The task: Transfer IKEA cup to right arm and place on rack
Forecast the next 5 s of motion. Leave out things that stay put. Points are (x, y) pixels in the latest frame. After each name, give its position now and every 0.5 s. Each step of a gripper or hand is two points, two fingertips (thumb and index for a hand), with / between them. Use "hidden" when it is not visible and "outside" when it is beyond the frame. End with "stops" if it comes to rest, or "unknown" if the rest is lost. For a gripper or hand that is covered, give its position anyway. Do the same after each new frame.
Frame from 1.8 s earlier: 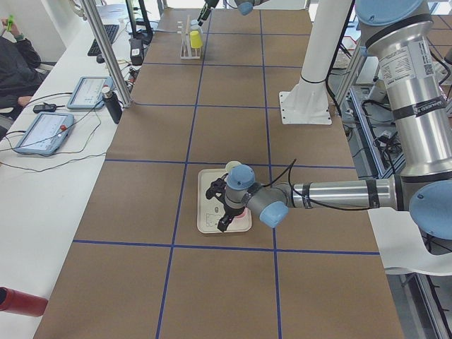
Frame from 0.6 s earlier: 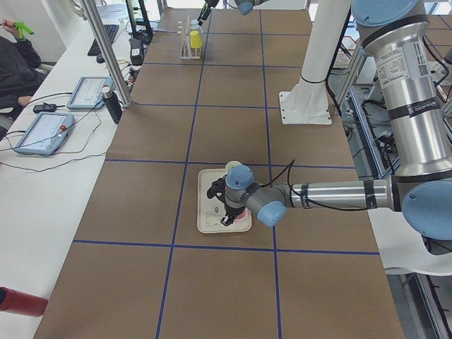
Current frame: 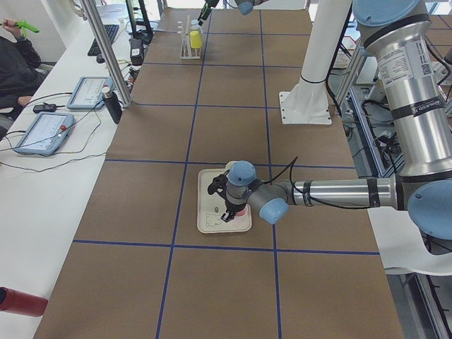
pink cup: (239, 211) (217, 199) (201, 161) (186, 120) (176, 83) (180, 61) (186, 52) (192, 44) (197, 40) stops
robot's left gripper: (231, 217)/(232, 216) (213, 208)/(213, 207) (181, 179)/(181, 178) (174, 132)/(173, 131) (186, 87)/(185, 86) (186, 70)/(186, 69) (191, 61)/(191, 60) (200, 48)/(199, 48) (202, 47)/(201, 46) stops
robot's right gripper: (200, 26)/(199, 22) (200, 25)/(199, 22) (198, 24)/(198, 21) (194, 22)/(196, 22) (189, 24)/(193, 28) (184, 26)/(190, 35) (186, 26)/(190, 40) (188, 30)/(192, 44) (189, 28)/(194, 44) stops

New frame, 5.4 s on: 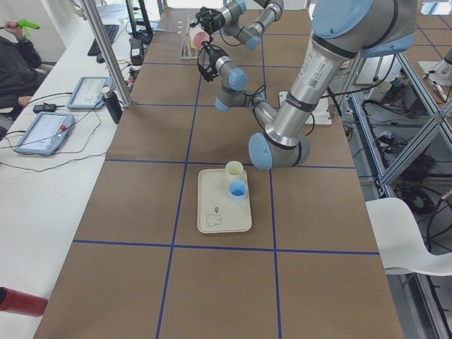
pink cup: (199, 37) (200, 37) (199, 36) (198, 35) (188, 32) (179, 27) (176, 20) (173, 12) (175, 14) (177, 17) (178, 19)
robot's left gripper: (204, 44)/(203, 43) (203, 42)/(203, 42) (204, 43)/(203, 42) (205, 47)/(202, 40) (208, 52)/(200, 38) (204, 65)/(201, 48) (204, 84)/(205, 65) (206, 96)/(209, 76) stops
robot's right gripper: (191, 28)/(195, 45) (191, 28)/(195, 45) (191, 29)/(195, 44) (190, 30)/(193, 43) (180, 24)/(183, 36) (166, 22)/(170, 27) (166, 12)/(169, 8) (167, 11)/(169, 6) (170, 15)/(171, 10) (173, 15)/(173, 10) (174, 17)/(174, 11)

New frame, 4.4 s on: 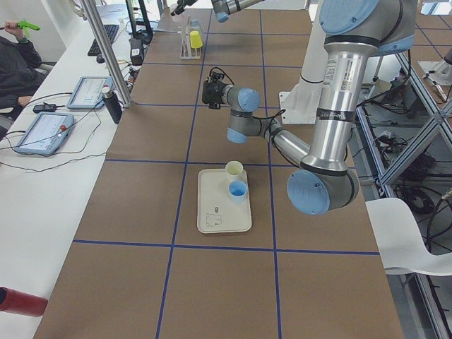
pink cup: (177, 17) (178, 19) (179, 21) (180, 23) (180, 26) stops
robot's left gripper: (207, 99)/(209, 79) (206, 99)/(209, 79) (207, 99)/(209, 80) (207, 100)/(209, 80) (207, 100)/(210, 80) (204, 117)/(209, 97) (211, 155)/(219, 135) (222, 188)/(231, 170) (236, 199)/(245, 182) (240, 203)/(250, 187) (231, 201)/(241, 184)
robot's right gripper: (172, 15)/(173, 10) (173, 16)/(174, 11) (174, 17)/(175, 12) (174, 18)/(176, 11) (174, 16)/(174, 9) (174, 6)/(175, 3) outside (186, 0)/(189, 3) (189, 6)/(193, 10) stops

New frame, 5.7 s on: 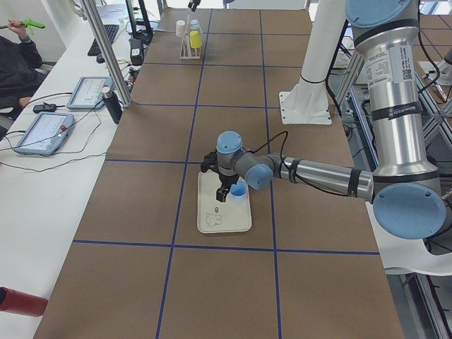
blue cup: (238, 191) (238, 191) (238, 191) (235, 191) (232, 191) (204, 186) (185, 162) (178, 127) (170, 92) (172, 67) (175, 52)
green-handled grabber tool: (30, 24) (31, 24) (32, 24) (37, 31) (42, 37) stops
human hand: (23, 25)/(21, 22) (23, 25)/(22, 22) (23, 25)/(22, 22) (28, 30)/(28, 27) (33, 34)/(34, 31) (35, 35)/(37, 32) (34, 35)/(35, 32) stops
robot's left gripper: (224, 200)/(234, 184) (225, 203)/(235, 187) (228, 202)/(234, 192) (230, 201)/(235, 193) (230, 196)/(230, 196) (203, 199)/(203, 198) (174, 164)/(174, 164) (168, 126)/(168, 126) (175, 96)/(175, 96) (177, 73)/(177, 73) (185, 55)/(185, 55)
robot's right gripper: (190, 9)/(193, 12) (190, 9)/(193, 12) (190, 9)/(193, 13) (190, 9)/(193, 13) (190, 9)/(193, 12) (191, 10)/(194, 13) (192, 13)/(195, 17) (188, 16)/(191, 20) (187, 26)/(192, 35) stops

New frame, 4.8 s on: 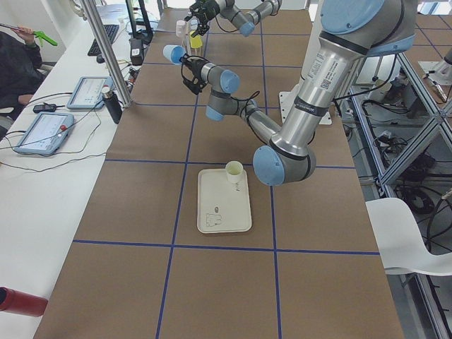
blue cup: (174, 54) (178, 50) (182, 46) (186, 43) (191, 42) (195, 41) (197, 40) (198, 39) (199, 38) (196, 34) (185, 30)
robot's left gripper: (181, 60)/(181, 60) (190, 47)/(190, 46) (191, 46)/(191, 46) (193, 49)/(193, 48) (198, 46)/(198, 46) (202, 46)/(202, 46) (205, 45)/(204, 44) (206, 44)/(205, 44) (209, 48)/(205, 43) (213, 52)/(204, 41) (211, 52)/(205, 39)
robot's right gripper: (186, 22)/(192, 37) (189, 27)/(194, 43) (191, 29)/(195, 45) (190, 29)/(195, 45) (190, 30)/(195, 46) (190, 30)/(195, 46) (190, 30)/(195, 46) (190, 31)/(195, 46) (189, 33)/(193, 44) (186, 28)/(189, 40) (175, 22)/(178, 32)

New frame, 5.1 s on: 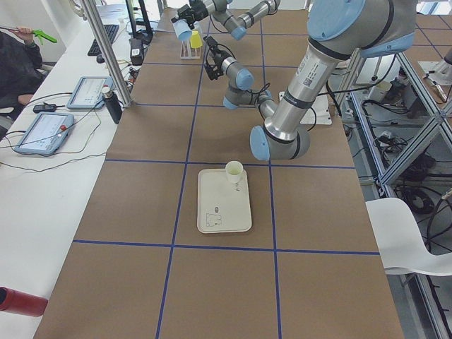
blue cup: (182, 30) (182, 25) (182, 20) (182, 15) (181, 17) (179, 19) (178, 22) (178, 23) (179, 25) stops
robot's left gripper: (210, 52)/(205, 38) (205, 63)/(202, 45) (203, 80)/(204, 61) (202, 98)/(206, 78) (203, 102)/(206, 82) stops
robot's right gripper: (172, 23)/(176, 32) (167, 23)/(171, 25) (171, 15)/(174, 11) (173, 12)/(175, 6) (172, 13)/(173, 8) (170, 16)/(172, 11) (169, 19)/(170, 14) (168, 20)/(170, 15) (169, 22)/(170, 17) (170, 24)/(171, 19) (171, 26)/(172, 21)

